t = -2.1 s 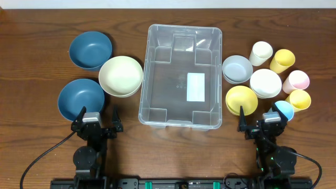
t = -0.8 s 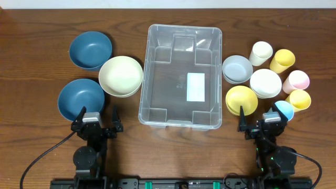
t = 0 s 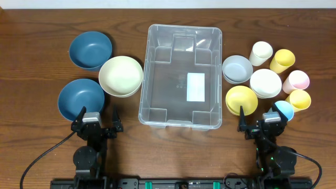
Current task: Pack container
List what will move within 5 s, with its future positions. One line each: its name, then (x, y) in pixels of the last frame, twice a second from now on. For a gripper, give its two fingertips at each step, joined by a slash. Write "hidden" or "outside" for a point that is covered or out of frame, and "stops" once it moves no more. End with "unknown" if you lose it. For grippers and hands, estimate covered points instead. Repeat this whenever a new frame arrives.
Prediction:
dark blue bowl: (81, 100) (81, 100) (81, 100) (81, 100) (81, 100) (81, 100) (81, 100) (82, 101) (71, 89) (107, 63) (150, 47)
robot's left gripper: (85, 108)/(113, 105) (85, 108)/(113, 105) (86, 107)/(114, 105) (77, 104)/(108, 101) (70, 79)/(103, 77) (34, 109)/(59, 89) (52, 122)/(70, 103) (68, 118)/(71, 115) (59, 109)/(60, 109) (80, 70)/(80, 70) (143, 39)/(144, 39)

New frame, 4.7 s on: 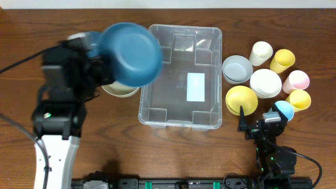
dark blue bowl: (130, 55) (160, 43) (183, 46) (188, 62) (187, 64) stops
robot's left gripper: (111, 55)/(112, 55) (148, 30)/(148, 30) (165, 48)/(166, 48) (166, 57)/(167, 57) (162, 50)/(172, 52) (134, 39)/(155, 40) (56, 60)/(88, 50) (49, 70)/(80, 58) stops

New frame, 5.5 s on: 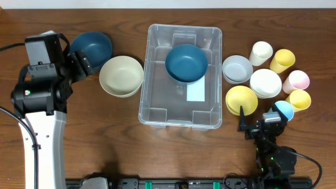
robot's left gripper: (50, 71)/(81, 60) (50, 71)/(81, 60) (48, 66)/(79, 54) (68, 81)/(93, 67) (90, 85)/(112, 73) (92, 88)/(114, 76) (92, 88)/(114, 76) (93, 89)/(114, 77) (93, 89)/(114, 77) (93, 90)/(114, 78) (93, 90)/(114, 80)

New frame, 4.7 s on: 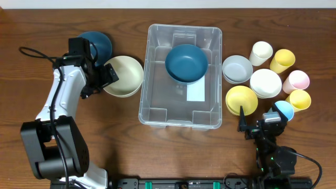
large cream bowl: (121, 77) (121, 77) (121, 77) (121, 77) (121, 77) (121, 77) (121, 77) (121, 77) (122, 78) (119, 76) (106, 67)
robot's left gripper: (93, 90)/(114, 79) (93, 90)/(113, 80) (93, 89)/(113, 79) (94, 89)/(114, 79) (95, 88)/(113, 79) (98, 91)/(113, 83) (99, 90)/(113, 83) (100, 90)/(112, 84) (101, 89)/(107, 86) (101, 89)/(101, 89) (85, 81)/(86, 81)

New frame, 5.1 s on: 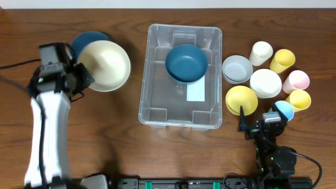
large cream bowl: (104, 66) (147, 52) (181, 45) (190, 53) (186, 61) stops
robot's left gripper: (82, 78)/(83, 77) (117, 55)/(118, 55) (161, 44)/(162, 44) (166, 49)/(169, 49) (156, 49)/(169, 48) (92, 58)/(106, 53) (56, 70)/(69, 60) (51, 74)/(65, 61) (51, 74)/(65, 62) (51, 73)/(64, 61) (47, 75)/(60, 62)

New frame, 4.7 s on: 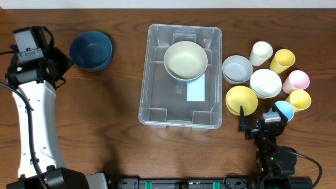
dark blue bowl: (91, 51) (91, 51) (91, 51) (90, 51) (90, 52) (124, 50) (166, 46) (188, 58) stops
robot's left gripper: (48, 73)/(61, 61) (59, 72)/(70, 60) (75, 74)/(87, 61) (81, 70)/(85, 66) (79, 68)/(79, 68) (76, 38)/(76, 38) (147, 40)/(147, 40) (159, 48)/(173, 46) (115, 42)/(132, 38) (48, 65)/(75, 49) (47, 65)/(75, 49)

